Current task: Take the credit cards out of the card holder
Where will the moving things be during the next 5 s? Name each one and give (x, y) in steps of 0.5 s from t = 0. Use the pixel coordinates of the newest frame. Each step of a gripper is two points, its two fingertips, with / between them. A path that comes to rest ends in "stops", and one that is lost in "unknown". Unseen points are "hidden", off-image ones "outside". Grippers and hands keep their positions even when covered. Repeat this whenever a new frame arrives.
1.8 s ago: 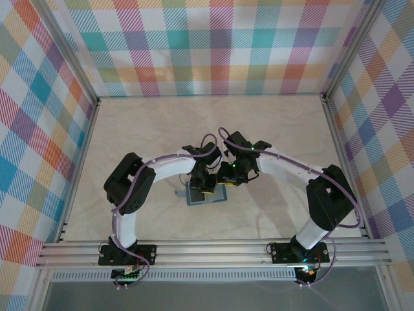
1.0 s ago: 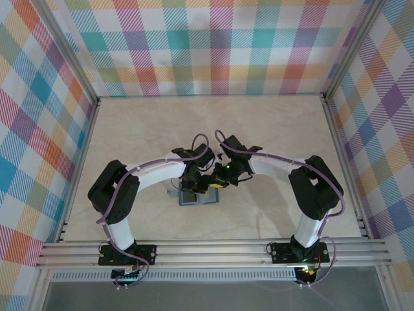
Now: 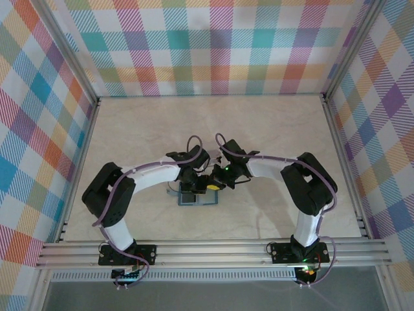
black credit card: (189, 193) (189, 193) (189, 193) (189, 193) (190, 193) (193, 192) (195, 192) stops
robot's left gripper: (204, 192)/(204, 192) (191, 187)/(191, 187) (183, 191)/(183, 191) (183, 191)/(183, 190) (184, 191)/(184, 191) (184, 192)/(184, 192) (185, 193)/(185, 193) (186, 196)/(186, 196) (186, 189)/(187, 189) (190, 193)/(190, 193) (188, 193)/(189, 193)
robot's right gripper: (210, 183)/(211, 183) (206, 181)/(209, 183) (195, 182)/(199, 184) (192, 187)/(197, 189) (193, 188)/(197, 189) (196, 187)/(201, 187) (198, 186)/(204, 187) (200, 183)/(207, 184) (199, 183)/(206, 184) (198, 183)/(202, 184) (201, 185)/(207, 185)

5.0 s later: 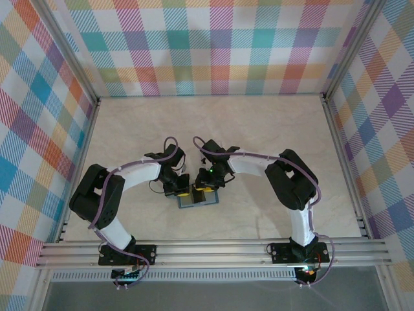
robot's left gripper: (188, 193)/(189, 193) (188, 193)/(188, 193) (187, 192)/(187, 192) (187, 193)/(187, 193) (186, 193)/(188, 193) (184, 185)/(193, 185) (183, 184)/(197, 183) (183, 184)/(196, 184) (183, 184)/(191, 184) (181, 192)/(185, 192) (182, 196)/(184, 196)
robot's right gripper: (201, 185)/(207, 185) (199, 185)/(206, 186) (197, 187)/(200, 187) (203, 187)/(205, 187) (204, 187)/(206, 187) (203, 187)/(205, 187) (204, 187)/(206, 187) (205, 187)/(206, 187) (205, 186)/(206, 187) (198, 184)/(202, 184) (189, 180)/(194, 181)

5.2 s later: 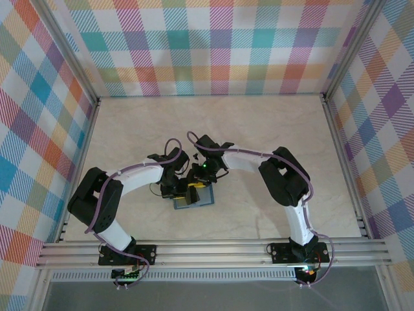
black credit card: (190, 194) (190, 194) (188, 194) (188, 195) (187, 195) (187, 195) (187, 195) (187, 195) (187, 195) (197, 195) (200, 193)
robot's right gripper: (191, 181)/(196, 182) (192, 184)/(198, 184) (190, 187)/(196, 187) (190, 188)/(196, 188) (186, 186)/(191, 186) (190, 187)/(195, 187) (189, 190)/(195, 190) (190, 192)/(193, 192) (193, 190)/(194, 190) (202, 191)/(203, 191) (204, 189)/(205, 189)

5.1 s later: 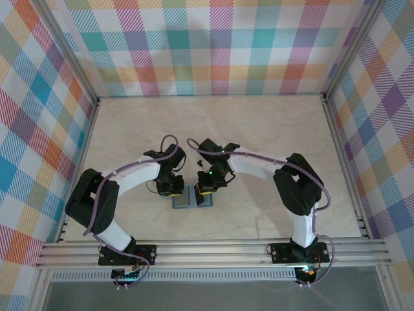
black credit card: (201, 193) (205, 180) (210, 166) (216, 151) (216, 145) (212, 146) (210, 146) (210, 146) (210, 146) hidden hidden
robot's left gripper: (177, 193)/(180, 193) (176, 192)/(180, 191) (177, 191)/(181, 191) (177, 190)/(180, 190) (176, 191)/(180, 191) (175, 193)/(179, 193) (175, 193)/(179, 193) (174, 191)/(177, 190) (175, 188)/(176, 187) (172, 189)/(173, 189) (168, 189)/(168, 189)
robot's right gripper: (204, 189)/(205, 188) (209, 175)/(210, 175) (221, 156)/(221, 156) (220, 141)/(220, 140) (217, 136)/(217, 136) (218, 141)/(218, 139) (216, 134)/(215, 128) (215, 135)/(217, 127) (214, 138)/(216, 136) (200, 158)/(201, 158) (193, 167)/(194, 167)

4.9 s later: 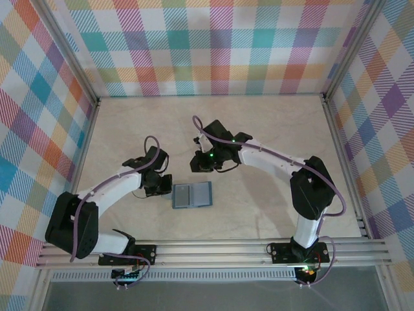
robot's left gripper: (169, 190)/(169, 190) (168, 188)/(168, 188) (174, 190)/(174, 190) (175, 191)/(176, 191) (174, 194)/(174, 194) (177, 195)/(177, 195) stops
robot's right gripper: (193, 166)/(195, 166) (189, 167)/(190, 166) (187, 171)/(189, 171) (183, 178)/(184, 178) (181, 187)/(181, 187) (181, 193)/(181, 193) (183, 192)/(187, 193) (187, 190)/(196, 189) (188, 191)/(202, 188) (193, 189)/(208, 186) (205, 190)/(219, 187)

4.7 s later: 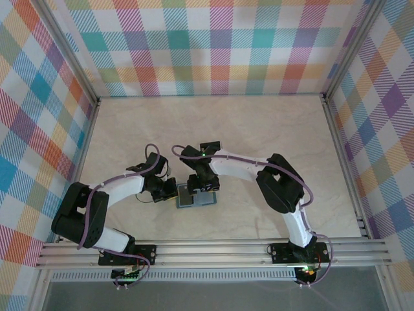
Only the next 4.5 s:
robot's right gripper: (197, 188)/(211, 185) (208, 191)/(222, 189) (210, 187)/(219, 186) (196, 185)/(200, 185) (190, 188)/(196, 189) (191, 189)/(197, 189) (195, 188)/(201, 187) (189, 187)/(195, 187) (190, 188)/(196, 188) (194, 187)/(200, 187)

